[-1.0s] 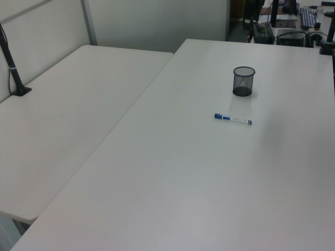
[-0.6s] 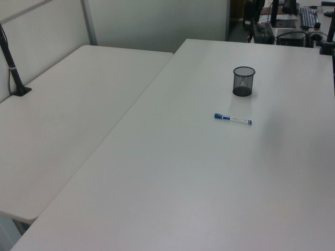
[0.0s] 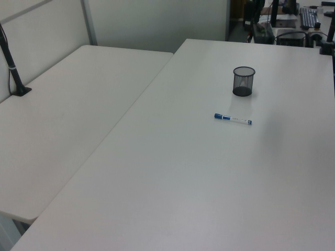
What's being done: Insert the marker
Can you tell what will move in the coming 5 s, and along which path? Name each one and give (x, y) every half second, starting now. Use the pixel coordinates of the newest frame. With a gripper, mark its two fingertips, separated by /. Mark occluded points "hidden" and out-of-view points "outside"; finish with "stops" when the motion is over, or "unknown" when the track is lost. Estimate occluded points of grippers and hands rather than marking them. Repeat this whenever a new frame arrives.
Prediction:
blue and white marker: (233, 119) (233, 119) (233, 119) (233, 119) (233, 119) (233, 119) (233, 120) (231, 116) (232, 92) (239, 56) (244, 45)
gripper: (255, 22)/(247, 31) (255, 27)/(251, 37) (256, 48)/(257, 58) (244, 70)/(239, 81) (232, 94)/(225, 106) (227, 106)/(219, 117) (223, 114)/(218, 123) (220, 116)/(218, 119) (217, 84)/(214, 86) (229, 42)/(227, 43) (236, 34)/(234, 36)

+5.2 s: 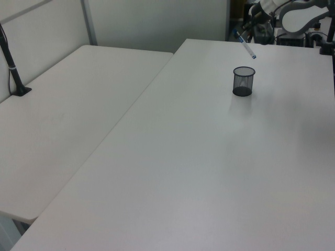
blue and white marker: (245, 44) (240, 53) (237, 61) (239, 70) (241, 77) stops
gripper: (237, 35)/(235, 36) (233, 44)/(231, 45) (230, 52)/(228, 54) (231, 56)/(229, 58) (234, 50)/(228, 55) (238, 34)/(226, 41) (240, 19)/(227, 26) (251, 19)/(236, 24) (262, 23)/(247, 30) (258, 29)/(247, 37) (255, 32)/(245, 41)

